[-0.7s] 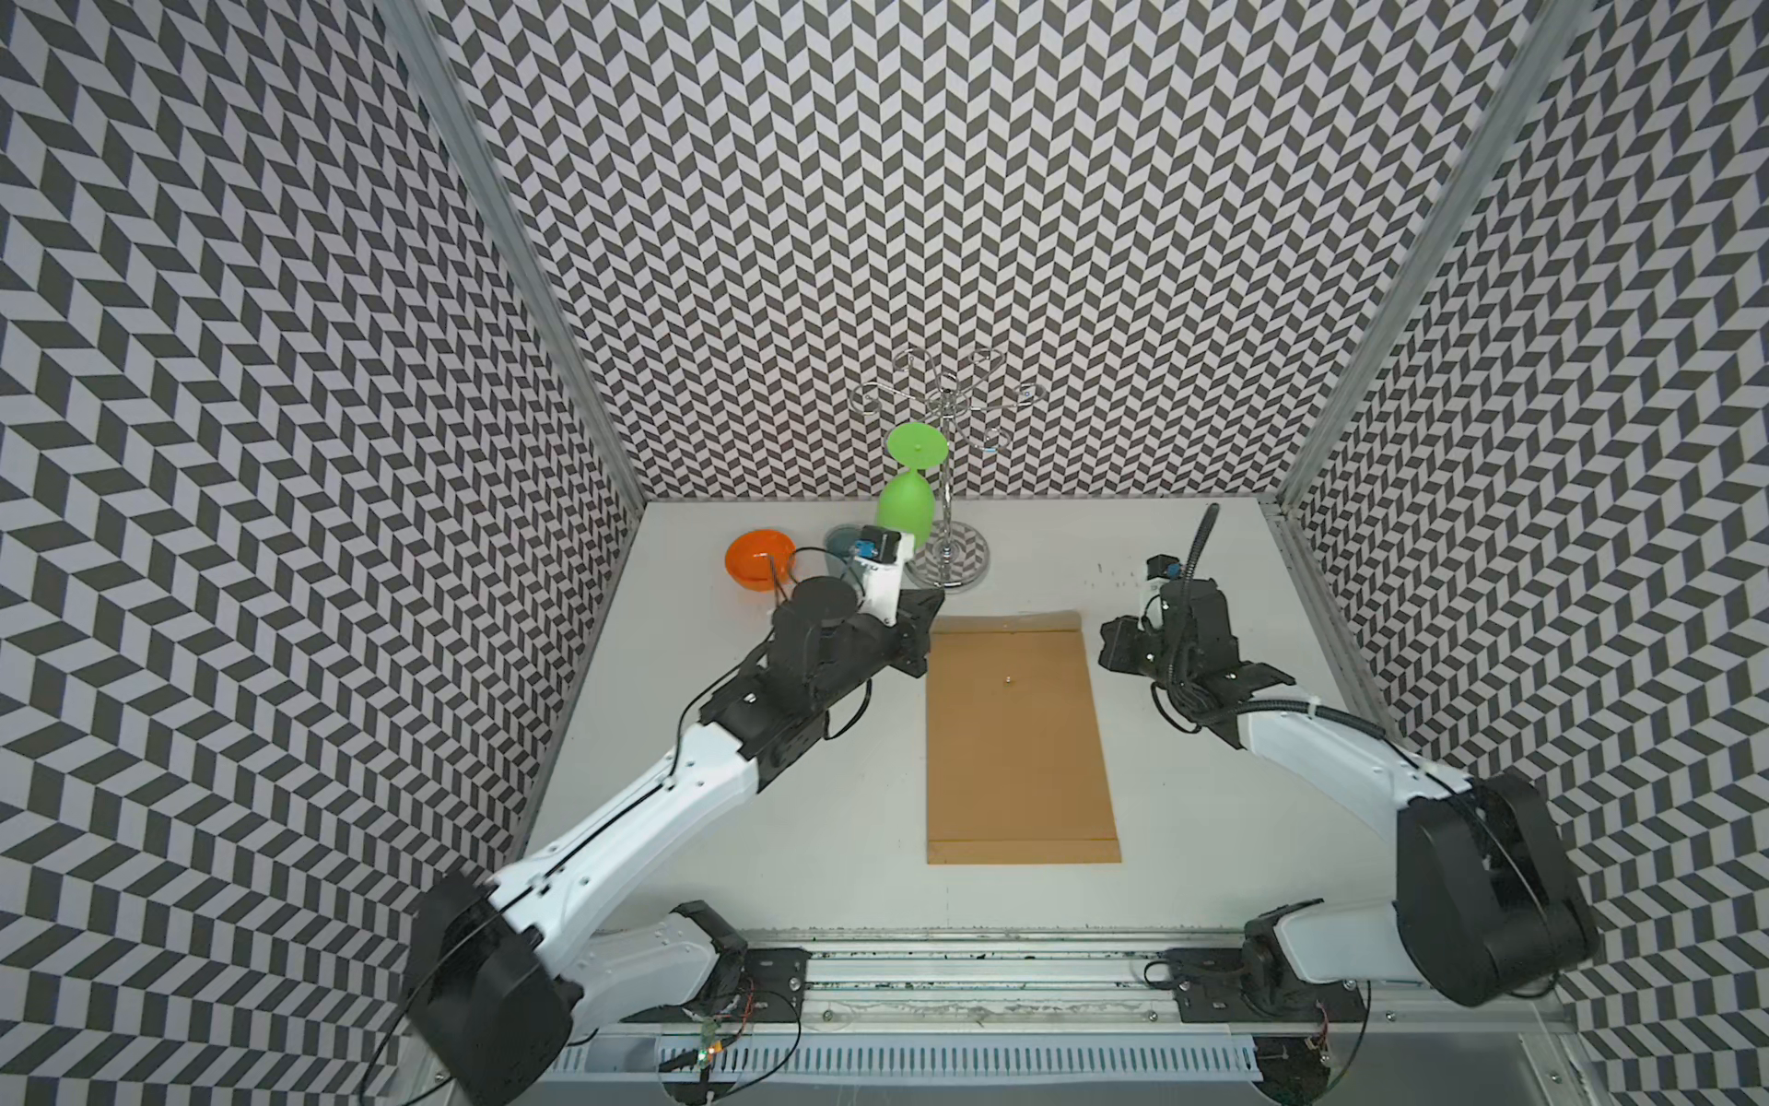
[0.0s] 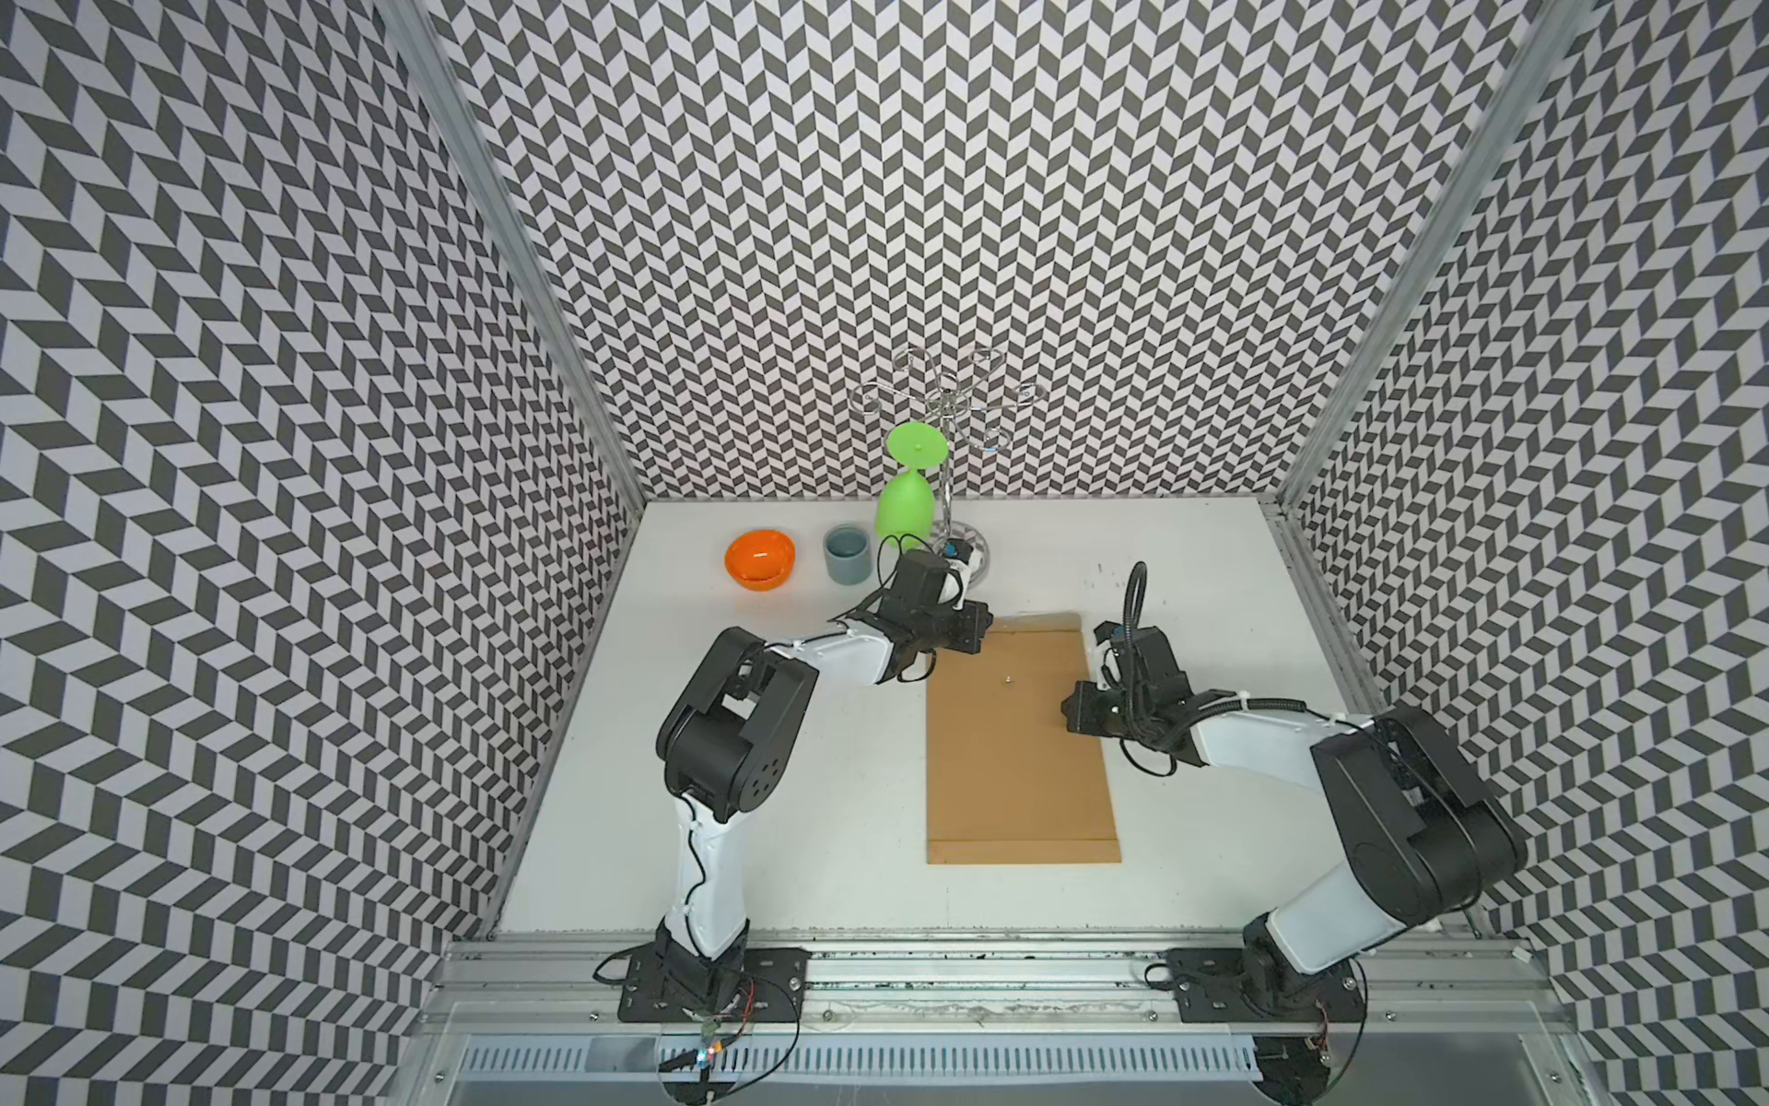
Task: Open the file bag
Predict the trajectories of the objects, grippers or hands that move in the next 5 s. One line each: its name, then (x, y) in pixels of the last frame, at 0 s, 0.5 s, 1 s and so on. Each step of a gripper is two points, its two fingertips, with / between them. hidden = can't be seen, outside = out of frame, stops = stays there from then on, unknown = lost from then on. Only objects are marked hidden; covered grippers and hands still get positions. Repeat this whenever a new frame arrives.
robot's left gripper: (994, 619)/(994, 619) (1000, 624)/(1001, 624) (985, 620)/(986, 620) (980, 612)/(986, 612) (980, 613)/(986, 614) (980, 613)/(986, 614) (980, 613)/(985, 614) (979, 612)/(987, 613) (971, 581)/(982, 582) (961, 506)/(977, 509) (866, 512)/(903, 522)
robot's right gripper: (1062, 707)/(1064, 707) (1059, 708)/(1061, 708) (1055, 704)/(1057, 704) (1054, 698)/(1056, 698) (1034, 589)/(1036, 589) (1041, 620)/(1043, 620) (1042, 617)/(1044, 617) (1043, 616)/(1045, 616) (1047, 614)/(1049, 615) (1041, 579)/(1053, 582) (1083, 488)/(1124, 494)

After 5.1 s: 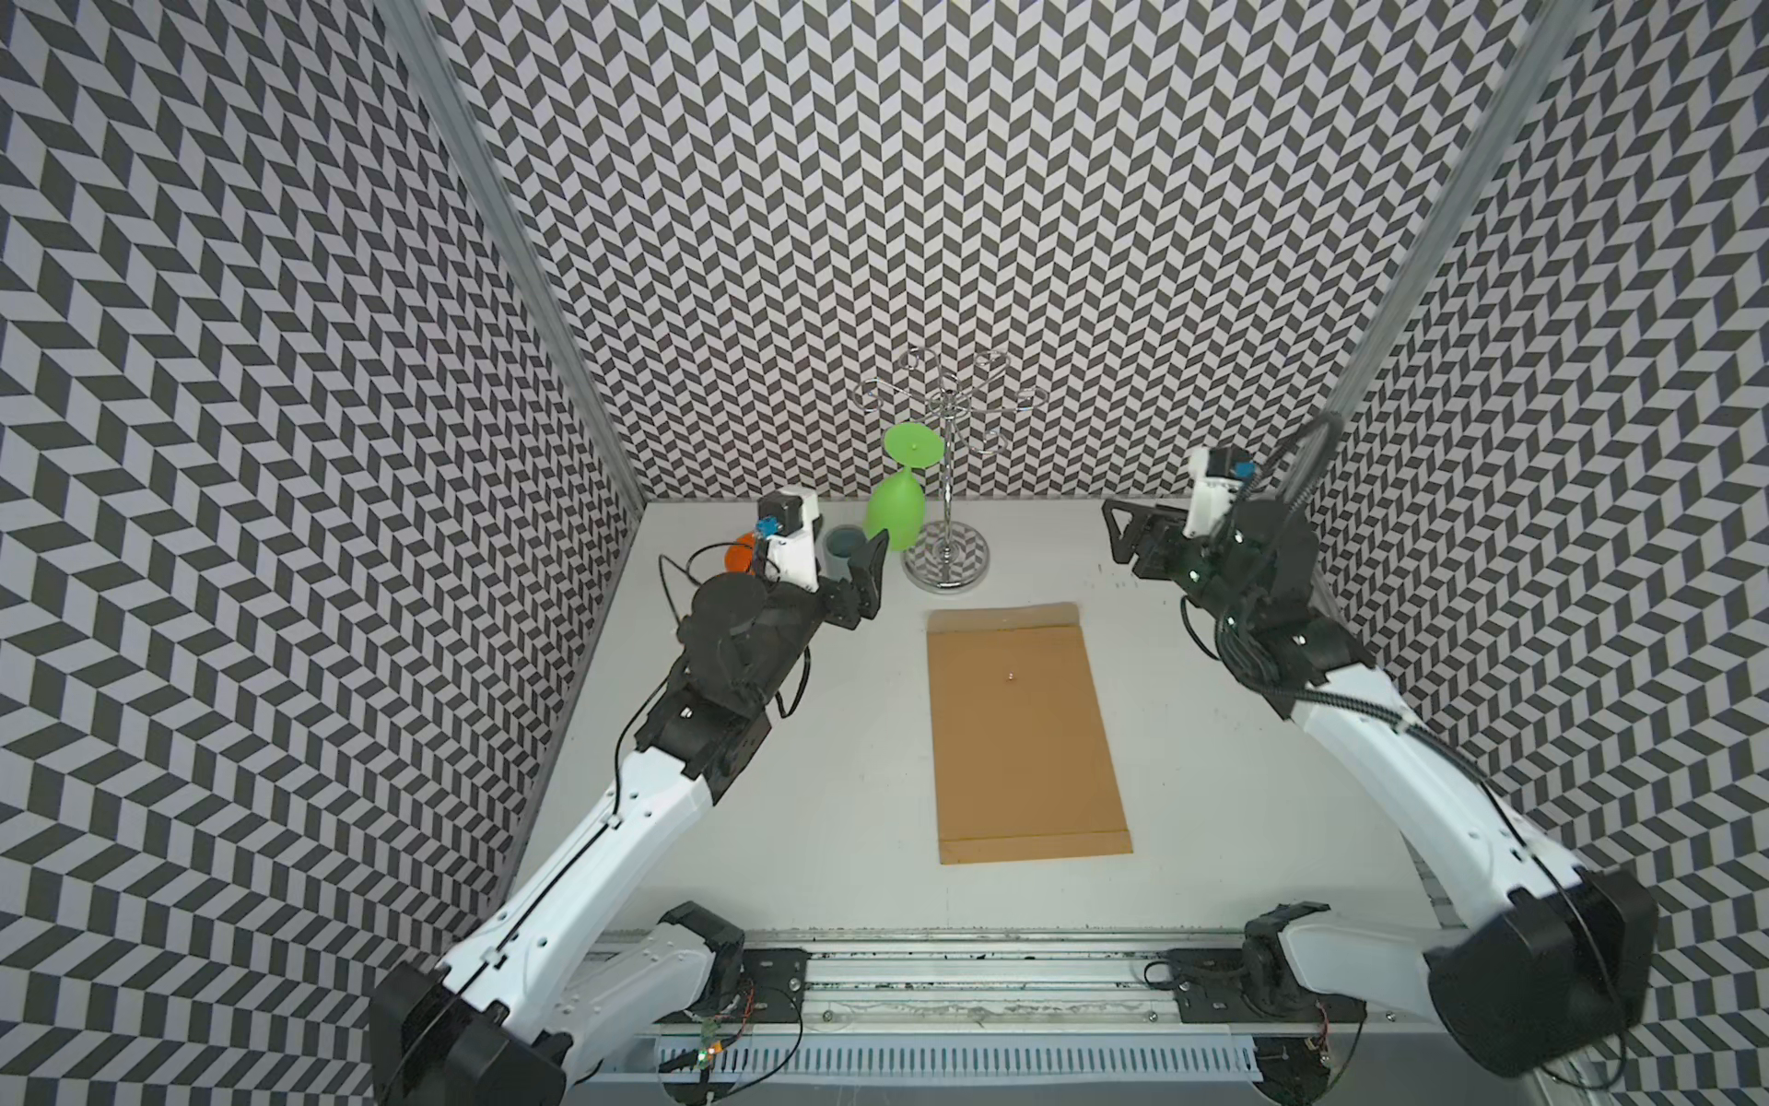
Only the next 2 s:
robot's left gripper: (822, 517)/(882, 531) (646, 642)/(716, 609) (673, 662)/(741, 641) (700, 640)/(769, 629) (694, 640)/(763, 629)
robot's right gripper: (1109, 503)/(1155, 509) (1242, 614)/(1313, 655) (1189, 633)/(1260, 650) (1171, 626)/(1242, 633) (1171, 625)/(1241, 631)

